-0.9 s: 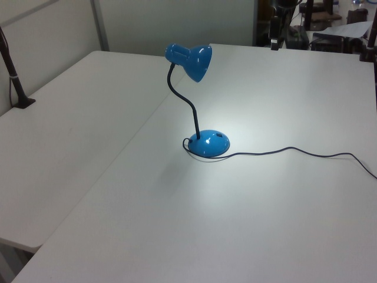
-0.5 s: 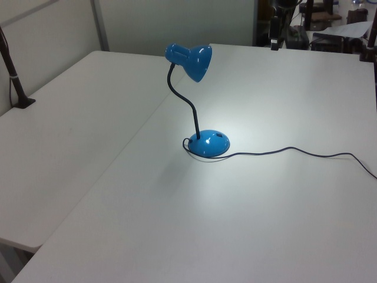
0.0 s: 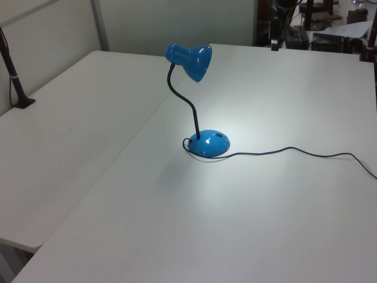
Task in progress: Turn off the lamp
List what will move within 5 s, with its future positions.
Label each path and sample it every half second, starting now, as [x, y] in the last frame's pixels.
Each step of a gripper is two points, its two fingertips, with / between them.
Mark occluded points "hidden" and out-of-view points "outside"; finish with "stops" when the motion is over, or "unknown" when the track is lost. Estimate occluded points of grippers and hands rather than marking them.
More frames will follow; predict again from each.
gripper: [282, 38]/[275, 50] [280, 47]/[279, 50] [279, 49]/[279, 49] [278, 58]/[278, 59] [269, 80]/[269, 80] [257, 98]/[257, 99] [237, 118]/[237, 118] [225, 130]/[225, 130] [223, 131]/[223, 131] [223, 134]/[223, 134] [223, 134]/[223, 135]

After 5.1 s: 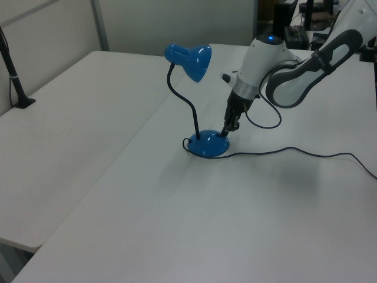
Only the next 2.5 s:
gripper: [223, 134]/[223, 135] [238, 136]/[238, 136] [266, 93]/[266, 93] [269, 68]/[268, 71] [282, 45]/[275, 57] [285, 37]/[277, 49]

